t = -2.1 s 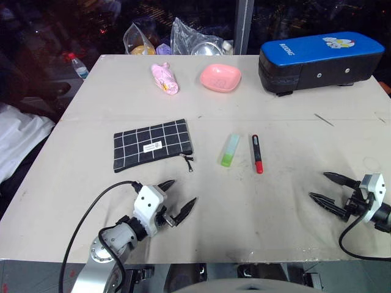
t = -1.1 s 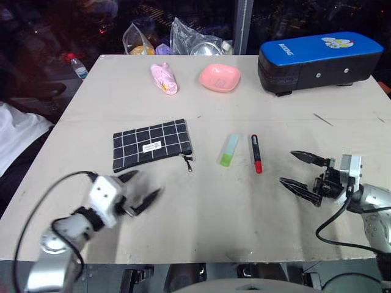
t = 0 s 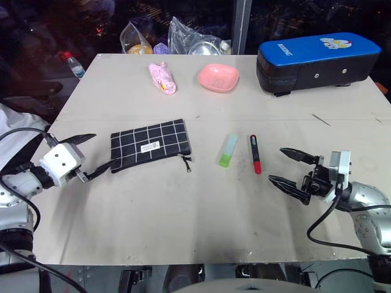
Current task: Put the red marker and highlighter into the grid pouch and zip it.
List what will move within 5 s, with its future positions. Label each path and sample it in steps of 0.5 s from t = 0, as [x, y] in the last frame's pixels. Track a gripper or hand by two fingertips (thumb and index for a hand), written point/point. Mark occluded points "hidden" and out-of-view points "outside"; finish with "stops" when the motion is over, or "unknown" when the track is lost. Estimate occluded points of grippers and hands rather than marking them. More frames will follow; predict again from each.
black grid pouch: [150, 145] [153, 145] [161, 143] [166, 143] [172, 141] [189, 130] [204, 117] [214, 102] [224, 104] [223, 105] [219, 113]
red and black marker: [255, 154] [257, 154] [261, 156] [265, 156] [269, 157] [266, 156] [257, 154] stops
green highlighter: [229, 150] [230, 150] [235, 151] [238, 152] [243, 151] [239, 151] [230, 150] stops
left gripper: [97, 134]/[116, 159] [111, 151]/[124, 177] [119, 149]/[133, 170] [126, 148]/[138, 169] [140, 157]/[144, 165] [161, 145]/[162, 148] [172, 123]/[173, 125] [183, 112]/[185, 114] [195, 116]/[196, 118] [197, 118]/[201, 125] [190, 114]/[203, 138]
right gripper: [279, 149]/[268, 176] [279, 147]/[268, 175] [279, 145]/[268, 173] [280, 148]/[268, 175] [279, 146]/[268, 175] [277, 148]/[266, 175] [276, 143]/[263, 170] [269, 111]/[248, 136] [261, 97]/[245, 120] [254, 107]/[250, 113] [252, 111]/[248, 116]
human hand: outside outside [20, 177]/[17, 188] [28, 173]/[24, 185] [37, 168]/[27, 180] [27, 166]/[21, 178] [10, 175]/[4, 187] [9, 175]/[4, 187] [6, 177]/[2, 188] [7, 174]/[4, 185] [13, 174]/[8, 182]

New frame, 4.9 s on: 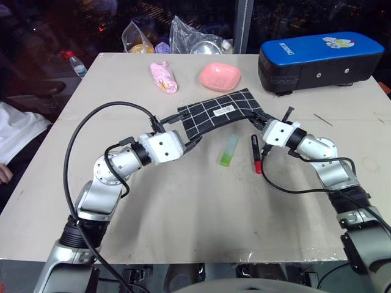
black grid pouch: [220, 112] [218, 112] [219, 108] [214, 110] [214, 113] [211, 111] [213, 120] [213, 122] [214, 124] [214, 127] [212, 132]
left gripper: [189, 112]/[202, 137] [195, 118]/[206, 142] [196, 114]/[207, 135] [199, 115]/[207, 126] [200, 113]/[203, 118] [191, 113]/[192, 115] [197, 124]/[199, 126] [199, 126]/[201, 128] [201, 128]/[203, 130] [202, 133]/[204, 136] [203, 143]/[205, 145]
right gripper: [252, 111]/[248, 116] [253, 109]/[249, 114] [253, 107]/[250, 111] [250, 108]/[246, 113] [249, 108]/[243, 121] [267, 112]/[249, 126] [257, 118]/[239, 126] [251, 118]/[240, 125] [246, 119]/[240, 124] [242, 120]/[239, 125] [240, 124]/[238, 127]

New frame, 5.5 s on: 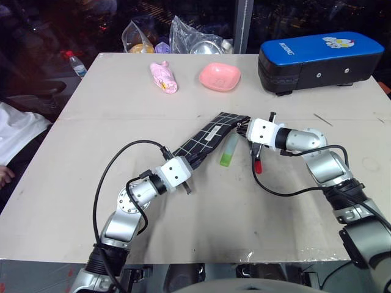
black grid pouch: [210, 137] [211, 137] [214, 137] [215, 137] [220, 137] [219, 134] [214, 130] [213, 130] [209, 130] [213, 128] [216, 128]
left gripper: [204, 153]/[206, 155] [203, 150]/[205, 153] [201, 148]/[203, 150] [199, 145]/[202, 148] [202, 145]/[205, 147] [203, 141]/[205, 143] [201, 138]/[203, 140] [202, 138]/[204, 140] [202, 137]/[205, 140] [201, 134]/[203, 136] [201, 132]/[203, 134]
right gripper: [238, 127]/[236, 130] [233, 133]/[232, 136] [228, 140]/[227, 143] [222, 146]/[221, 150] [211, 148]/[210, 151] [223, 138]/[221, 165] [239, 122]/[237, 125] [227, 120]/[224, 124] [229, 116]/[215, 142] [241, 117]/[233, 141] [258, 153]/[253, 161]

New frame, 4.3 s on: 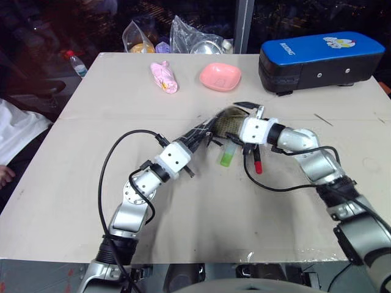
black grid pouch: [212, 128] [215, 128] [216, 127] [217, 126] [220, 128] [220, 127] [209, 122] [199, 115] [197, 111] [199, 113] [204, 116]
red and black marker: [256, 154] [256, 153] [271, 138] [277, 119] [241, 127] [223, 127] hidden hidden hidden hidden [199, 123]
green highlighter: [229, 150] [229, 150] [229, 150] [229, 150] [229, 150] [229, 150] [229, 150] [229, 150] [229, 150] [231, 144] [249, 117]
left gripper: [200, 135]/[203, 137] [201, 133]/[203, 135] [201, 131]/[203, 133] [203, 130]/[205, 132] [209, 130]/[211, 132] [211, 130]/[213, 133] [194, 128]/[196, 131] [180, 121]/[183, 124] [178, 118]/[181, 121] [180, 119]/[184, 122] [187, 121]/[190, 123]
right gripper: [233, 103]/[225, 134] [251, 139]/[245, 153] [278, 144]/[273, 149] [286, 120]/[282, 128] [251, 120]/[252, 130] [232, 113]/[228, 130] [236, 119]/[224, 143] [237, 132]/[220, 149] [233, 145]/[218, 151] [234, 146]/[225, 149] [251, 115]/[248, 123]

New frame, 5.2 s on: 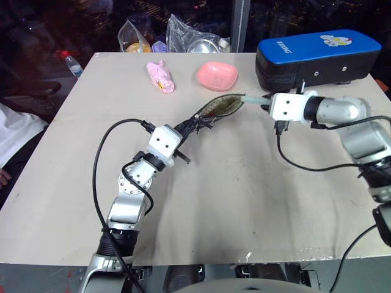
black grid pouch: [207, 117] [219, 120] [224, 123] [226, 123] [232, 127] [234, 130] [232, 132] [232, 132] [232, 132] [224, 131] [221, 138]
green highlighter: [261, 101] [243, 112] [234, 121] [231, 123] [235, 127] [233, 129] hidden hidden hidden hidden hidden
left gripper: [191, 121]/[194, 124] [202, 123]/[205, 126] [210, 126]/[212, 128] [210, 124]/[213, 127] [214, 129]/[217, 131] [218, 135]/[221, 138] [220, 140]/[223, 142] [221, 142]/[224, 144] [220, 142]/[223, 144] [212, 142]/[214, 145] [187, 151]/[203, 168]
right gripper: [262, 96]/[261, 106] [245, 106]/[245, 118] [233, 110]/[232, 126] [236, 97]/[231, 129] [239, 118]/[228, 143] [234, 132]/[221, 149] [230, 139]/[225, 145] [236, 141]/[233, 144] [267, 129]/[266, 132] [290, 123]/[272, 131] [302, 134]/[284, 151]

